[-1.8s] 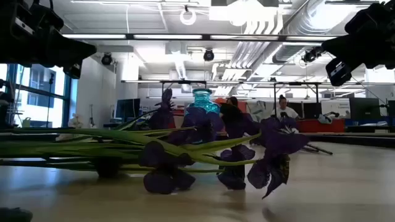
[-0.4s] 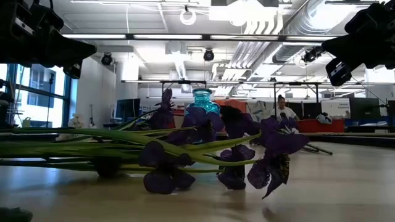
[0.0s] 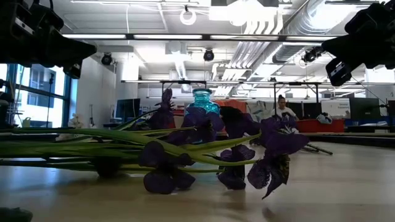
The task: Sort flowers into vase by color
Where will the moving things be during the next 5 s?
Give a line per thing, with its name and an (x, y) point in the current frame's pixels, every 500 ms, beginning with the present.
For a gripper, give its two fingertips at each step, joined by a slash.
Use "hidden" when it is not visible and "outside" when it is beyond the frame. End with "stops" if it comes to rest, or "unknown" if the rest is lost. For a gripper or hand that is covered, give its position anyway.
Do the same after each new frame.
robot's right gripper: (323, 46)/(323, 46) (323, 46)/(323, 46) (323, 46)/(323, 46) (323, 46)/(323, 46) (323, 46)/(323, 46) (315, 52)/(315, 52) (310, 22)/(310, 22) (283, 64)/(283, 65) (286, 126)/(299, 130) (290, 143)/(301, 144) (298, 139)/(301, 139)

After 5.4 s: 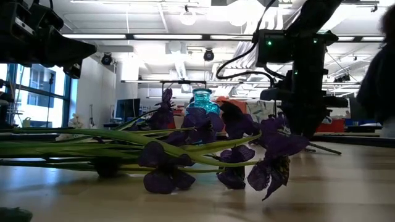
purple flower bunch: (283, 133) (284, 133) (286, 134) (286, 126) (268, 75) (228, 40) (206, 24) (205, 29) (203, 35) (195, 49) (199, 48)
robot's right gripper: (296, 139)/(305, 140) (304, 140)/(314, 140) (304, 141)/(314, 140) (315, 145)/(316, 145) (289, 72)/(289, 72) (213, 15)/(213, 15) (201, 59)/(201, 59) (199, 58)/(203, 64) (202, 62)/(206, 75) (235, 74)/(234, 84) (277, 61)/(277, 72)

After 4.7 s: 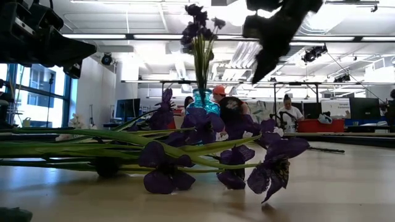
purple flower bunch: (157, 151) (157, 151) (157, 151) (157, 151) (157, 151) (157, 151) (157, 151) (157, 151) (160, 110) (162, 58) (158, 29)
robot's left gripper: (96, 50)/(96, 50) (98, 40)/(98, 40) (74, 23)/(74, 23) outside outside outside outside outside outside (13, 174)/(10, 175) outside
robot's right gripper: (258, 73)/(256, 82) (277, 62)/(279, 72) (290, 76)/(296, 88) (293, 80)/(295, 88) (297, 85)/(297, 90) (298, 85)/(298, 90) (300, 51)/(297, 71) outside/(318, 18) (321, 1)/(318, 41) (327, 5)/(318, 43) outside/(316, 19)

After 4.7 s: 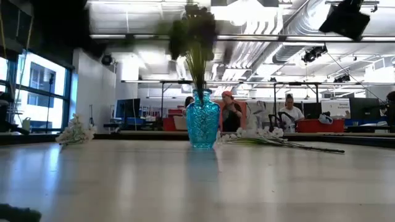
purple flower bunch: (197, 48) (197, 49) (198, 49) (198, 49) (198, 49) (205, 55) (211, 61) stops
purple flower bunch: (164, 37) (155, 23) (147, 9) (154, 9) (173, 18) (178, 16) (184, 14) (184, 10) (181, 9) (182, 11) (187, 15)
robot's left gripper: (108, 54)/(108, 54) outside outside outside (182, 30)/(182, 30) (207, 28)/(207, 28) (200, 30)/(200, 30) (189, 3)/(189, 3) outside (190, 6)/(190, 6) (195, 26)/(195, 26)
robot's right gripper: outside/(321, 29) outside/(306, 21) (234, 34)/(237, 47) (244, 9)/(244, 10) (250, 3)/(250, 3) (252, 8)/(252, 8) (253, 10)/(253, 10) (253, 10)/(253, 10) (253, 10)/(253, 10) (254, 15)/(254, 15) (255, 18)/(255, 18)

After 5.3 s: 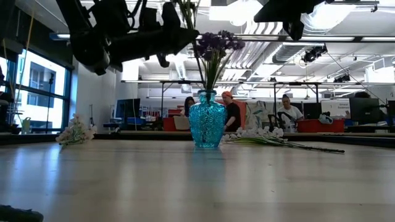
purple flower bunch: (215, 63) (216, 62) (228, 57) (228, 60) (234, 57) (235, 54) stops
purple flower bunch: (189, 17) (196, 26) (200, 39) (203, 56) (205, 50) (205, 48) stops
blue glass vase: (207, 119) (205, 119) (216, 118) (223, 118) (228, 118) stops
robot's left gripper: (198, 31)/(198, 31) (202, 47)/(203, 46) (207, 62)/(209, 54) (197, 61)/(200, 52) (191, 42)/(193, 31) (172, 35)/(174, 24) (142, 56)/(144, 47) (137, 76)/(141, 63) stops
robot's right gripper: (255, 19)/(255, 19) (255, 20)/(255, 20) (255, 20)/(255, 20) (255, 19)/(255, 19) (255, 19)/(255, 19) (256, 9)/(256, 11) (279, 15)/(280, 27) (310, 109)/(318, 115) (289, 134)/(298, 138) (279, 130)/(288, 134) (276, 127)/(284, 132)

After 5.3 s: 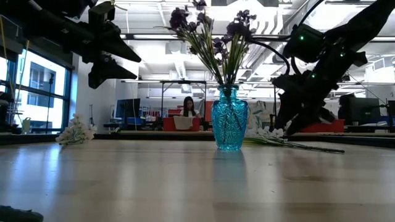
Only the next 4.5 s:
white flower bunch: (272, 140) (272, 140) (272, 140) (278, 139) (285, 126) (291, 107) hidden hidden hidden hidden
robot's left gripper: (137, 76)/(141, 61) (138, 76)/(141, 61) (138, 77)/(142, 63) (137, 77)/(141, 63) (136, 80)/(140, 66) (135, 81)/(140, 68) (135, 82)/(140, 69) (135, 82)/(141, 69) (134, 83)/(140, 70) (133, 85)/(138, 72)
robot's right gripper: (276, 127)/(287, 133) (280, 130)/(297, 135) (280, 141)/(297, 145) (287, 150)/(299, 151) (315, 141)/(315, 141) (308, 71)/(308, 71) outside outside outside outside

